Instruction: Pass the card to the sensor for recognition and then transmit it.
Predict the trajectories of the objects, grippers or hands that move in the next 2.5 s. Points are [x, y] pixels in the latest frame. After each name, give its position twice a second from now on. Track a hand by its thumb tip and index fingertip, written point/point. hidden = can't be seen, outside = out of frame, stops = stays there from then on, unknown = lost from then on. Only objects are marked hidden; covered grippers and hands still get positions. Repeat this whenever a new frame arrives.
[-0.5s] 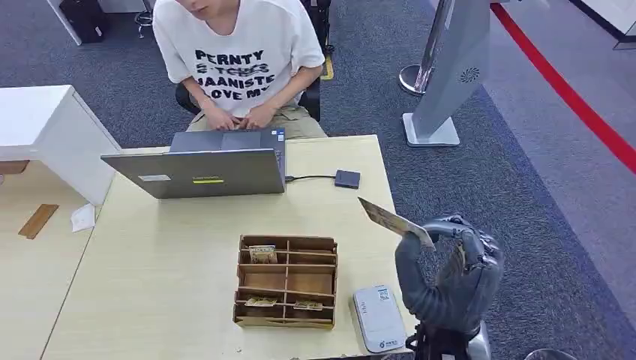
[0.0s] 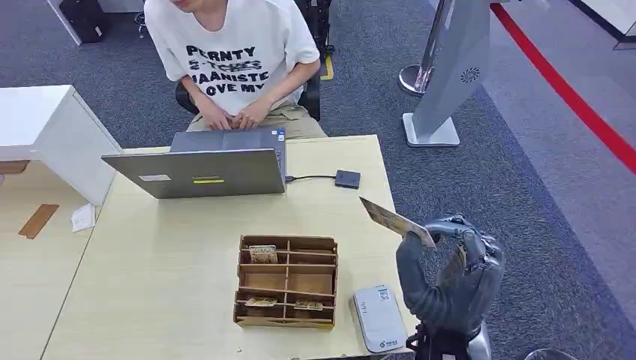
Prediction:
thin printed card: [397, 222] [392, 214] [325, 113] hidden hidden hidden
gray robot hand: [413, 237]/[427, 229] [406, 227]/[419, 220] [326, 119]/[336, 108] [322, 117]/[329, 102] [319, 114]/[321, 96] [315, 111]/[314, 89]
human hand on the right: [236, 118]/[233, 126] [240, 88]/[240, 105] [273, 91]/[285, 110] [283, 93]/[293, 113] [293, 96]/[300, 115] [303, 98]/[308, 117]

